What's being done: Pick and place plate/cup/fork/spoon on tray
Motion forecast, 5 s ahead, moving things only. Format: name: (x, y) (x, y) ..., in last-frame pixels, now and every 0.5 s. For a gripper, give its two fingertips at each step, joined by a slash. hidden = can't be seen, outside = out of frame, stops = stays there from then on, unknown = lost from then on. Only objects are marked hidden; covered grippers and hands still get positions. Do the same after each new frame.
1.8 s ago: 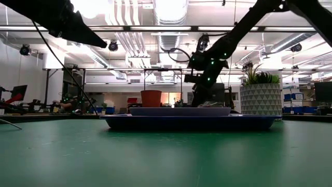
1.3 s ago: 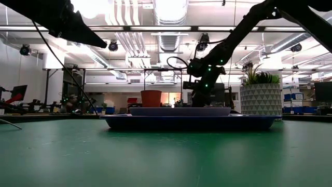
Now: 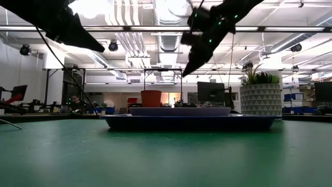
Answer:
metal utensil with long thin handle: (4, 121) (4, 121) (4, 121) (4, 121) (4, 121) (4, 121) (4, 121) (5, 119) (52, 78) (105, 33) (134, 11)
robot's left gripper: (103, 49)/(103, 49) (98, 66)/(98, 66) (98, 70)/(98, 70) outside outside outside outside outside (59, 78)/(59, 78) (123, 14)/(123, 13) outside
robot's right gripper: (181, 76)/(181, 76) (181, 46)/(181, 47) (198, 18)/(197, 19) (200, 13)/(199, 14) (200, 13)/(199, 13) (200, 13)/(199, 14) (200, 13)/(199, 14) (200, 13)/(199, 14) (200, 13)/(199, 14) outside outside

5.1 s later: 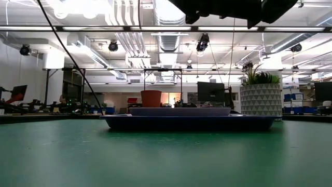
metal utensil with long thin handle: (139, 8) (146, 9) (156, 12) (157, 13) (158, 13) (159, 15) (172, 31) (188, 51) (201, 70) (200, 77) (200, 82)
robot's left gripper: outside outside outside outside outside outside outside outside outside outside (117, 10)/(118, 6)
robot's right gripper: outside outside outside outside outside outside (159, 31)/(159, 31) (175, 48)/(175, 48) (188, 71)/(188, 71) (200, 94)/(200, 94) (205, 90)/(205, 90)

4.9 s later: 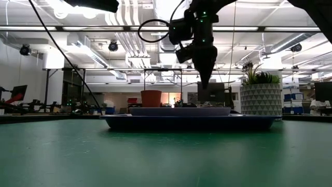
metal utensil with long thin handle: (200, 83) (202, 78) (201, 71) (201, 78) (194, 81) (189, 73) (186, 74) (186, 88) (189, 104) (183, 105) hidden
robot's left gripper: (117, 10)/(118, 6) (118, 15)/(119, 10) (122, 29)/(124, 27) (119, 18)/(122, 20) (111, 34)/(114, 37) (108, 44)/(112, 47) (104, 43)/(107, 45) stops
robot's right gripper: (203, 90)/(203, 90) (209, 86)/(209, 86) (202, 79)/(202, 79) (208, 84)/(208, 85) (198, 89)/(198, 89) (194, 83)/(194, 84) (196, 79)/(196, 79) (192, 94)/(192, 94) (199, 109)/(199, 109) (193, 109)/(193, 109) (192, 115)/(192, 115)

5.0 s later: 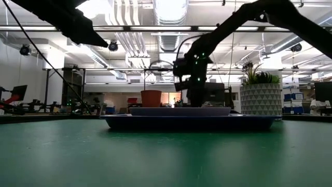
robot's right gripper: (192, 115)/(192, 115) (194, 120)/(194, 120) (194, 120)/(194, 119) (191, 114)/(191, 114) (187, 115)/(187, 114) (191, 120)/(191, 119) (194, 118)/(194, 118) (194, 119)/(194, 118) (193, 110)/(193, 110) (174, 92)/(174, 92) (165, 85)/(165, 84)

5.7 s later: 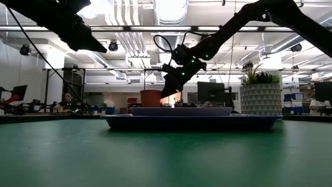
lavender plate: (181, 113) (181, 113) (181, 113) (181, 113) (185, 113) (189, 113) (193, 113) stops
robot's left gripper: (101, 46)/(105, 50) (101, 46)/(105, 50) (116, 22)/(117, 21) (120, 37)/(120, 37) (118, 96)/(118, 96) (137, 109)/(137, 109) (142, 104)/(142, 104) (147, 82)/(147, 82) (116, 43)/(116, 43) (98, 47)/(98, 47) (92, 53)/(92, 53)
robot's right gripper: (159, 97)/(159, 97) (159, 98)/(159, 98) (168, 77)/(168, 78) (171, 59)/(171, 60) (185, 61)/(184, 62) (190, 47)/(190, 49) (193, 53)/(192, 54) (193, 55)/(193, 55) (213, 41)/(213, 42) (238, 40)/(238, 41) (257, 42)/(256, 43)

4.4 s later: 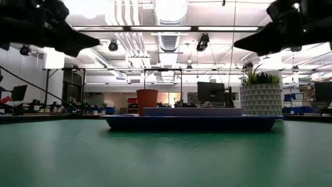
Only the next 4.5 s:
robot's left gripper: (100, 43)/(100, 43) (93, 56)/(93, 56) (93, 55)/(93, 55) (93, 61)/(93, 61) (93, 72)/(93, 72) (92, 84)/(92, 84) (90, 96)/(90, 96) (85, 109)/(85, 109) (80, 119)/(80, 119) (77, 125)/(77, 125)
robot's right gripper: (234, 39)/(234, 40) (254, 41)/(253, 41) (260, 47)/(259, 48) (260, 47)/(259, 47) (260, 50)/(260, 50) stops

